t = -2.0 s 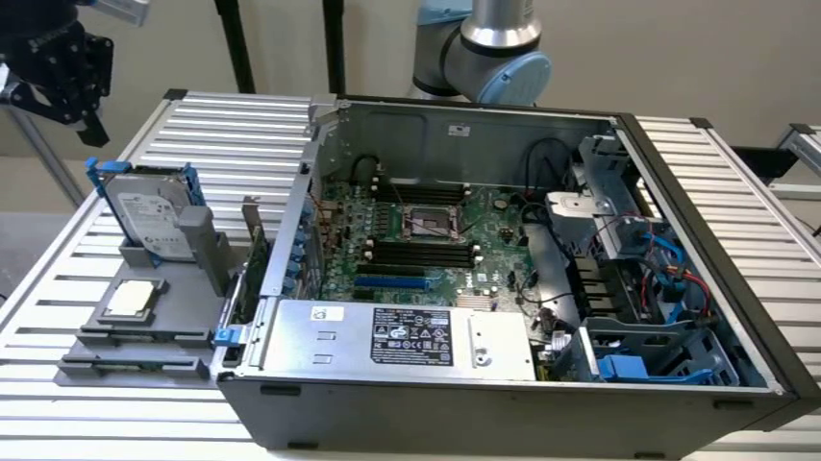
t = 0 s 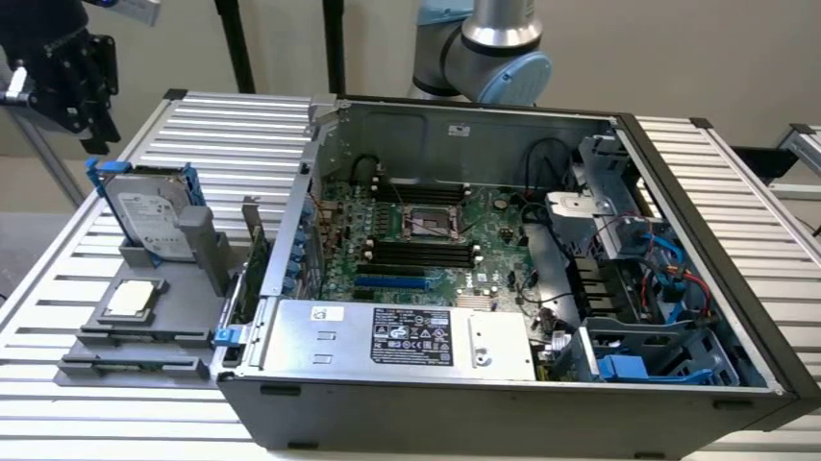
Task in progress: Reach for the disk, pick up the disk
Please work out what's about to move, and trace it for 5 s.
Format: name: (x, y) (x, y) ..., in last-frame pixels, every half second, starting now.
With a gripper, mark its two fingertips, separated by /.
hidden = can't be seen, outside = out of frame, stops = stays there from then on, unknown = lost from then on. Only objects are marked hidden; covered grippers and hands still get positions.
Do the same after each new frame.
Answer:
gripper: (109, 142)/(102, 150) (116, 140)/(99, 160) (121, 143)/(101, 168) (124, 150)/(105, 175) (128, 156)/(109, 181) (132, 161)/(114, 186) (133, 162)/(116, 188) (133, 163)/(117, 189) stops

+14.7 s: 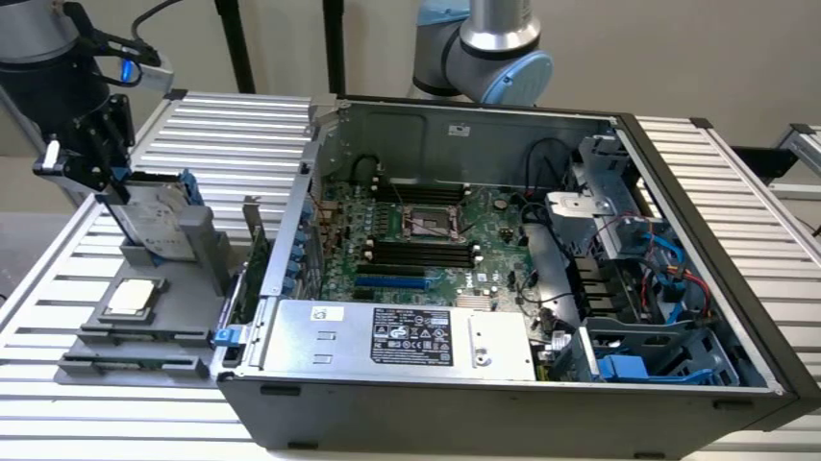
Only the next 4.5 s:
hard disk in blue caddy: (155, 218) (154, 212) (153, 207) (151, 197) (148, 183) (144, 170) (141, 156) (147, 141) (153, 125) (159, 110)
gripper: (129, 187)/(120, 201) (127, 183)/(119, 197) (124, 175)/(115, 189) (119, 165)/(110, 179) (114, 153)/(104, 167) (107, 137)/(97, 151) (103, 119)/(93, 133) (104, 101)/(94, 114) (110, 81)/(99, 95) (119, 64)/(108, 77)

